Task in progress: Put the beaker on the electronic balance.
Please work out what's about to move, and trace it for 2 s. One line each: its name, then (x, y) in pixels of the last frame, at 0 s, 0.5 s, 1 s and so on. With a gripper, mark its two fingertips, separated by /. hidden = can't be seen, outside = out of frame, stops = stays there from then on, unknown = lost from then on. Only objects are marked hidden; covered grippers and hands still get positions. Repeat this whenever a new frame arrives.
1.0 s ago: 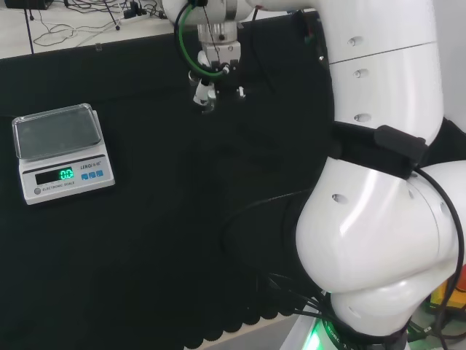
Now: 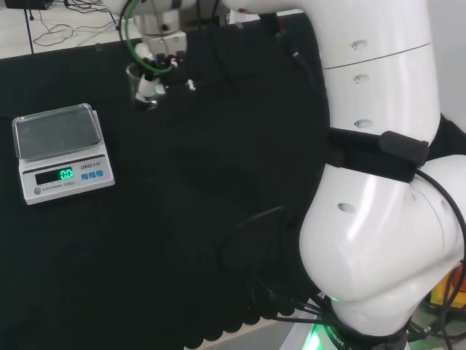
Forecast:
clear glass beaker: (142, 87) (94, 94) (67, 107) (62, 116) (63, 119)
robot gripper: (141, 105)/(150, 85) (94, 113)/(103, 92) (68, 125)/(76, 105) (60, 133)/(72, 112) (53, 136)/(74, 112)

